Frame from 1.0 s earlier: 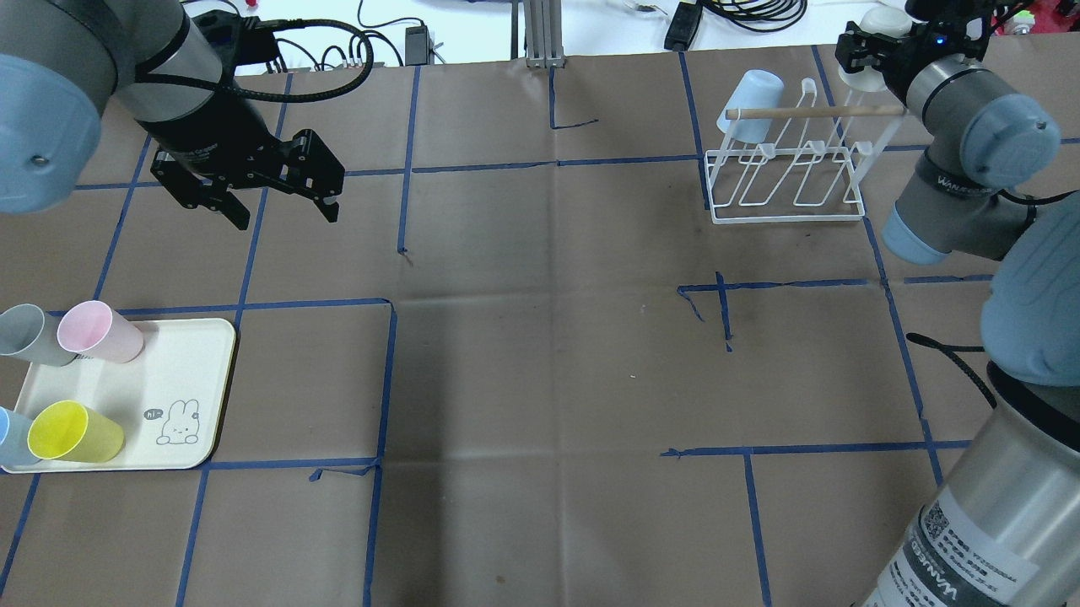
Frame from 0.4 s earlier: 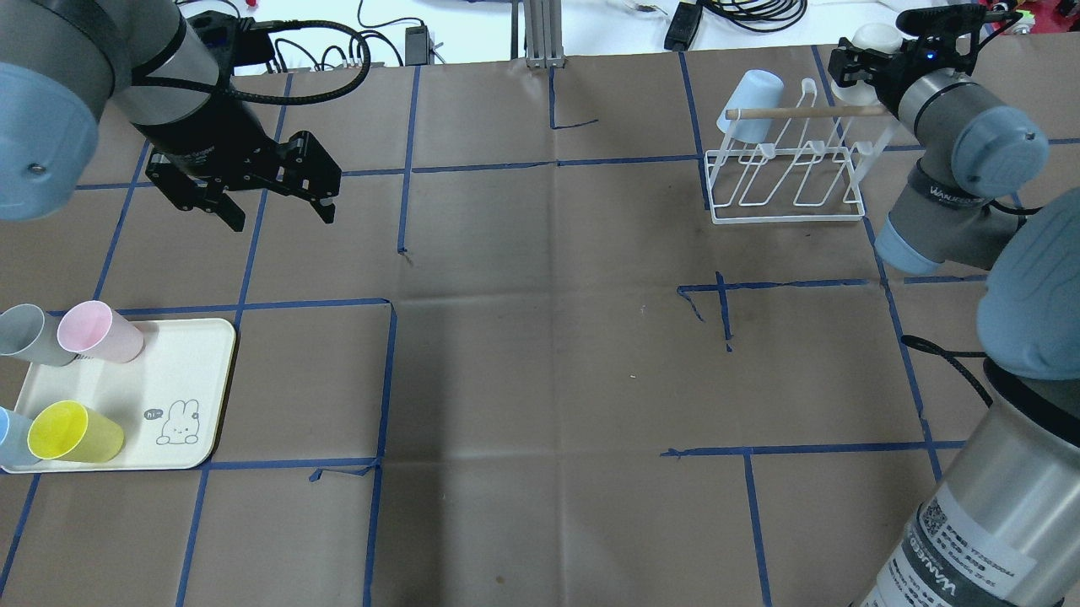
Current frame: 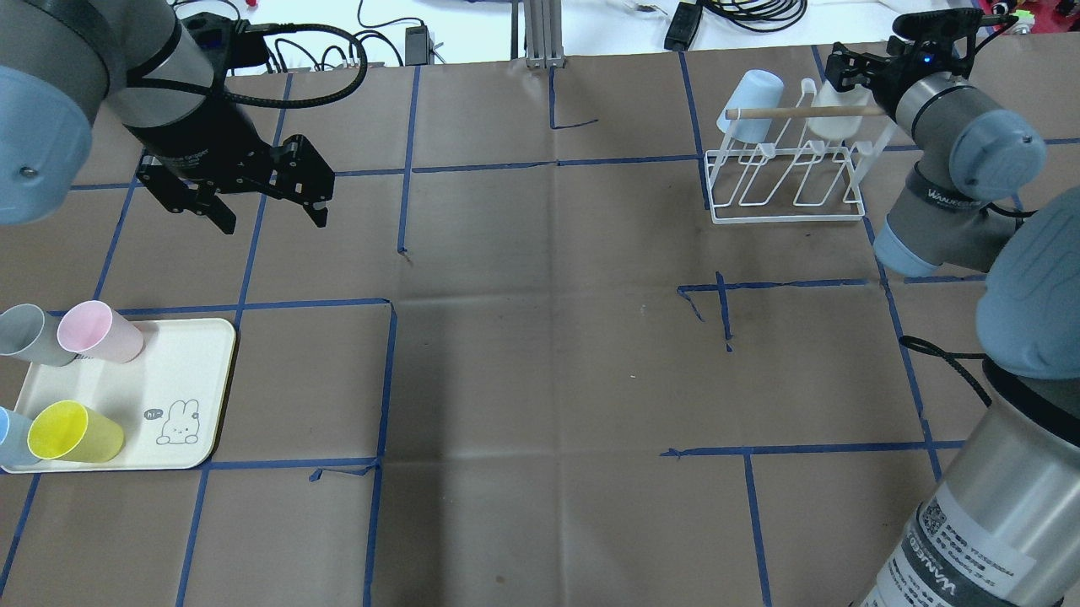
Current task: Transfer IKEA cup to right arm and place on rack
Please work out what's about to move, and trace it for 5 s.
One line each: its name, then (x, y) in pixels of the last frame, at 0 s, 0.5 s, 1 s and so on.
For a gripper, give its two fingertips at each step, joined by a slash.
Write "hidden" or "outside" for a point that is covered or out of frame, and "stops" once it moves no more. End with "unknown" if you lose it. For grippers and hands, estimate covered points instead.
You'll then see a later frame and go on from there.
robot's left gripper: (236, 228)/(320, 221) (227, 226)/(312, 220) (230, 223)/(314, 216) (236, 215)/(319, 206) (242, 208)/(324, 197) stops
robot's right gripper: (838, 47)/(887, 42) (833, 47)/(896, 41) (842, 18)/(910, 10) (828, 7)/(899, 0) (738, 48)/(811, 39) (733, 139)/(813, 138) (771, 211)/(863, 208) (750, 220)/(843, 222) (730, 209)/(822, 210) stops

